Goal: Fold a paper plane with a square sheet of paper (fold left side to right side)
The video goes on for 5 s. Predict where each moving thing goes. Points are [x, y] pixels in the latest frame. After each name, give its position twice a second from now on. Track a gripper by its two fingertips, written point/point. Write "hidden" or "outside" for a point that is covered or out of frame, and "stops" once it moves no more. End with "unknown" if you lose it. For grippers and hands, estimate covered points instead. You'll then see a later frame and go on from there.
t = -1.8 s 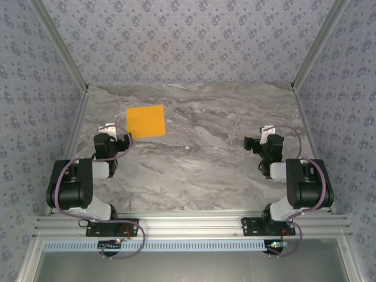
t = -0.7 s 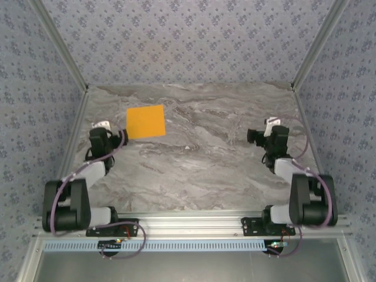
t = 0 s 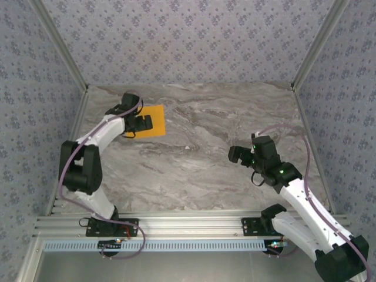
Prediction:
orange paper sheet: [146, 121] [149, 126] [153, 132] [156, 137] [175, 150] [183, 156] stops
robot's left gripper: [128, 129]/[147, 125] [140, 122]/[158, 119] [142, 127]/[160, 125] [153, 141]/[172, 140] [177, 157]/[196, 160] [177, 156]/[197, 158] [161, 158]/[178, 153] [167, 163]/[182, 156] [167, 164]/[182, 158] [167, 164]/[181, 157] [163, 161]/[177, 154]
robot's right gripper: [233, 151]/[253, 155] [232, 157]/[254, 160] [231, 160]/[253, 162] [231, 161]/[253, 163] [233, 160]/[255, 162] [232, 161]/[253, 164] [216, 154]/[236, 153] [192, 138]/[211, 136] [186, 143]/[204, 141] [182, 149]/[196, 146] [184, 154]/[189, 153]

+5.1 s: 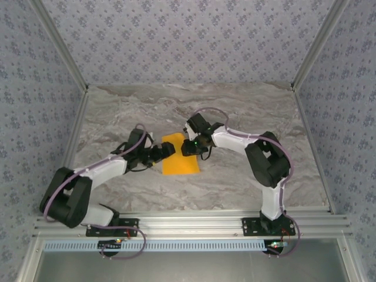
orange paper sheet: [180, 154] [197, 139] [192, 140] [193, 140] [196, 148] [195, 157] [194, 160] [194, 159] [198, 159] stops
robot's left gripper: [161, 159]/[174, 151] [154, 142]/[163, 137] [167, 135]/[171, 138] [178, 138]/[178, 139] [183, 143]/[183, 143] [182, 159]/[182, 159] [181, 159]/[181, 159] [181, 157]/[183, 156] [185, 151]/[190, 148] [191, 151]/[196, 148] [192, 149]/[195, 147]
robot's right gripper: [184, 154]/[188, 153] [192, 141]/[194, 141] [196, 142]/[196, 141] [200, 142]/[200, 140] [219, 141]/[230, 140] [220, 156]/[233, 159] [207, 161]/[212, 161] [204, 159]/[208, 160] [203, 159]/[207, 160] [205, 160]/[209, 161] [201, 152]/[207, 155]

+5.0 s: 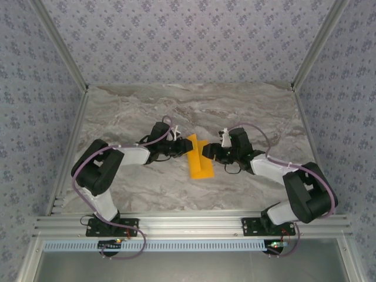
robot's left gripper: [192, 149]/[195, 147] [192, 149]/[194, 147] [184, 147]/[190, 145] [192, 156]/[199, 154] [190, 159]/[196, 158] stops
robot's right gripper: [201, 152]/[207, 155] [197, 157]/[199, 157] [206, 161]/[207, 162] [208, 162]/[209, 162] [208, 162]/[212, 162] [222, 152]/[233, 153] [226, 154]/[237, 157] [227, 154]/[237, 156] [227, 155]/[237, 157] [226, 156]/[236, 158] [222, 157]/[230, 159]

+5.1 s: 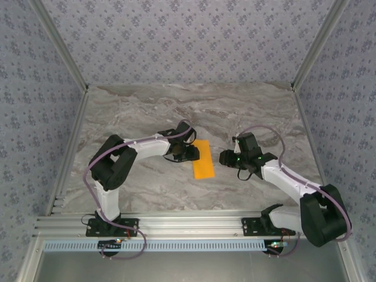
robot's left gripper: [189, 159]/[196, 158] [189, 159]/[196, 158] [189, 159]/[196, 158] [189, 150]/[198, 149] [198, 157]/[203, 156] [194, 160]/[198, 159] [191, 153]/[194, 153] [197, 158]/[201, 157] [198, 161]/[202, 161] [198, 161]/[202, 161] [197, 165]/[201, 165]
robot's right gripper: [220, 159]/[227, 160] [210, 163]/[211, 164] [208, 163]/[209, 164] [208, 163]/[209, 164] [208, 164]/[209, 164] [208, 164]/[209, 164] [208, 164]/[209, 164] [208, 164]/[209, 164] [208, 158]/[209, 158] [203, 149]/[204, 150] [203, 152]/[204, 152]

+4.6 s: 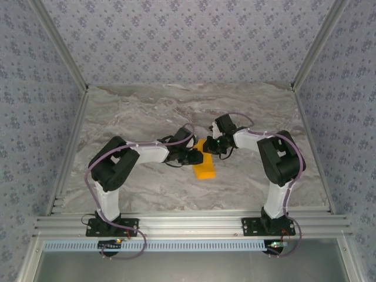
robot's left gripper: [198, 161]/[202, 161] [197, 167]/[200, 167] [198, 179]/[201, 179] [195, 176]/[199, 176] [201, 176]/[205, 176] [198, 188]/[201, 189] [197, 160]/[201, 160] [199, 163]/[203, 163] [198, 164]/[202, 164] [198, 164]/[202, 164] [194, 161]/[198, 162]
robot's right gripper: [203, 151]/[204, 151] [203, 152]/[204, 152] [202, 152]/[203, 153] [202, 152]/[203, 153] [202, 152]/[203, 153] [202, 152]/[203, 153] [202, 153]/[203, 153] [202, 153]/[203, 153] [204, 142]/[207, 143] [211, 170]/[214, 170] [213, 174]/[215, 174]

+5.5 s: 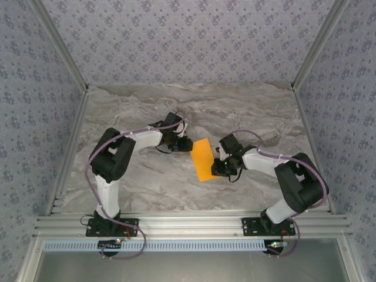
robot's left gripper: [186, 149]/[190, 149] [190, 147]/[194, 147] [191, 145]/[195, 145] [182, 136]/[188, 135] [196, 151]/[200, 150] stops
robot's right gripper: [213, 174]/[215, 174] [213, 174]/[215, 174] [212, 175]/[214, 175] [206, 181]/[209, 182] [212, 167]/[222, 170] [213, 170]/[220, 174] [211, 165]/[218, 168] [208, 149]/[215, 151] [206, 148]/[213, 150] [202, 151]/[209, 153] [204, 155]/[211, 157]

